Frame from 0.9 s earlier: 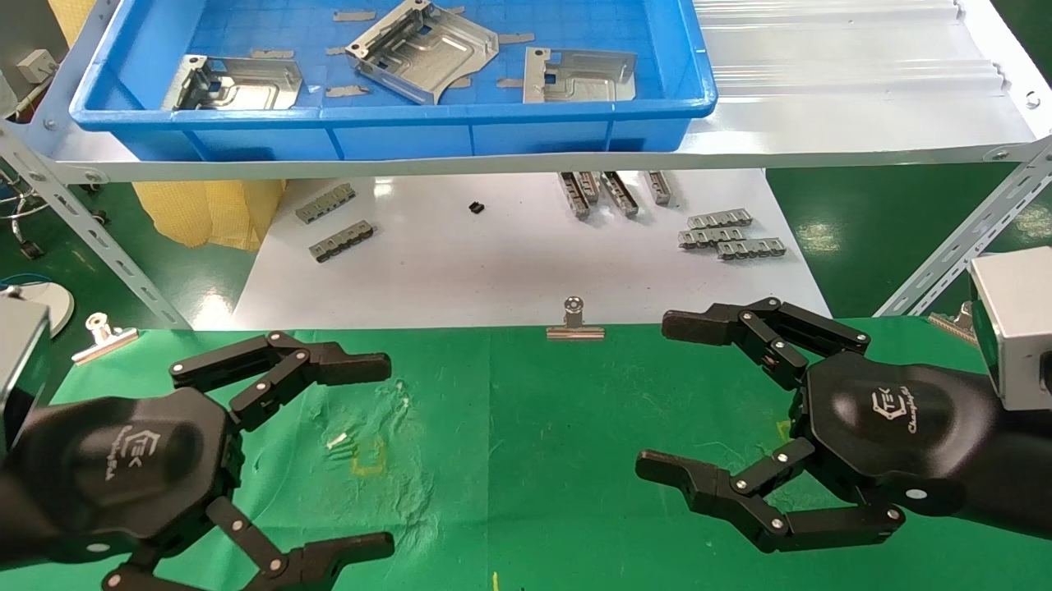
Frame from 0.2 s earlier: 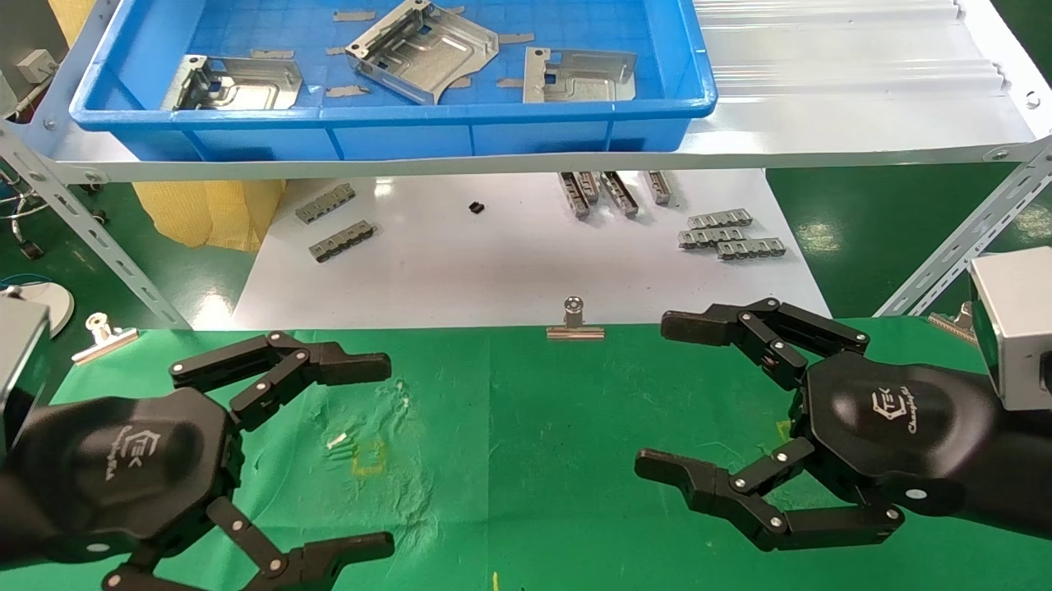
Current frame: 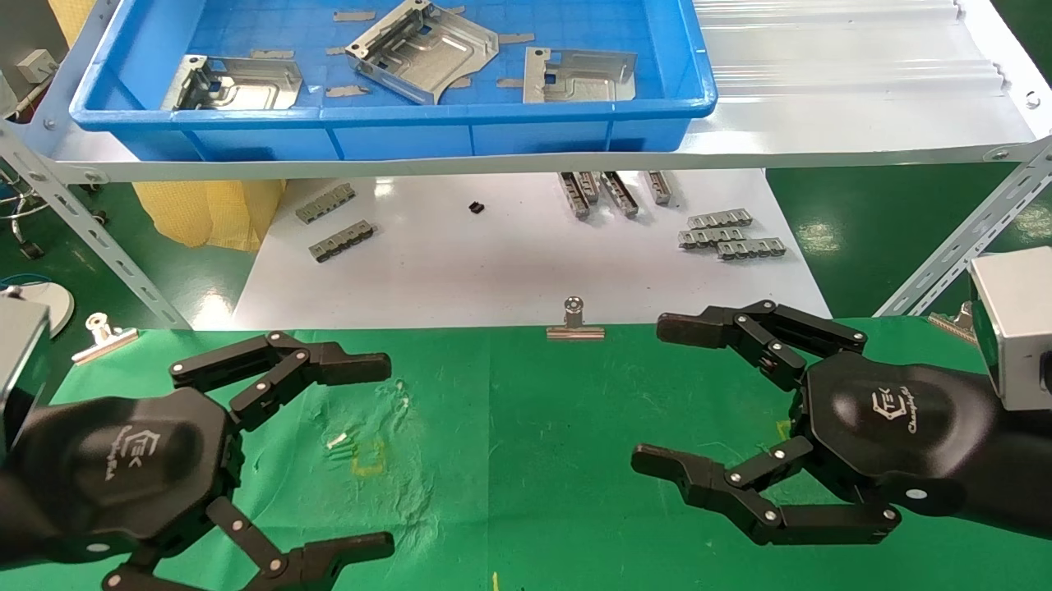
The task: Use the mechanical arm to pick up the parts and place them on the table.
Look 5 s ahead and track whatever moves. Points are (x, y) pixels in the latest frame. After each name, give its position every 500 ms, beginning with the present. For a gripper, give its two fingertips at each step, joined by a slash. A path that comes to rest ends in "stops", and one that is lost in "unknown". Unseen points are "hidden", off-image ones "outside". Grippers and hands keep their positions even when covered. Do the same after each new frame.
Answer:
stamped metal plate with curved notch: (422, 49) (422, 49) (422, 49) (422, 49) (422, 49) (422, 49) (422, 49) (422, 33) (421, 16) (421, 0) (406, 159)
robot's left gripper: (387, 526)/(385, 381) (387, 526)/(385, 381) (387, 526)/(385, 381) (387, 526)/(385, 381) (420, 357)/(403, 239) (438, 29)/outside (439, 38)/outside (429, 46)/(384, 15) (409, 28)/(388, 13) outside (471, 14)/(465, 2)
robot's right gripper: (695, 444)/(705, 340) (686, 429)/(695, 347) (677, 402)/(681, 366) (676, 387)/(677, 379) (676, 386)/(677, 380) (676, 386)/(677, 380) (676, 389)/(677, 378) (678, 407)/(683, 362) (688, 433)/(697, 345) (696, 446)/(706, 339) (697, 447)/(707, 338)

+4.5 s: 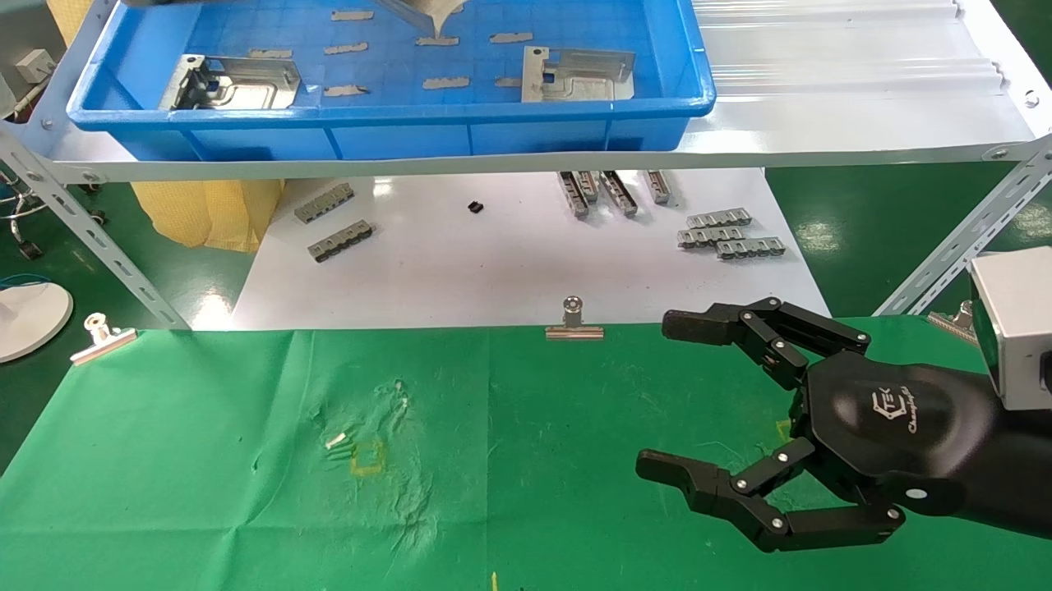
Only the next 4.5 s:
stamped metal plate with curved notch: (421, 0) (406, 159) (391, 318) (376, 478) (376, 463) stops
robot's left gripper: outside (471, 14)/(465, 2) (443, 288)/(443, 274) (403, 413)/(405, 401) (395, 404)/(396, 391) (400, 399)/(397, 366) (397, 406)/(388, 350) (405, 405)/(391, 332) (406, 407)/(390, 323) (397, 436)/(385, 333)

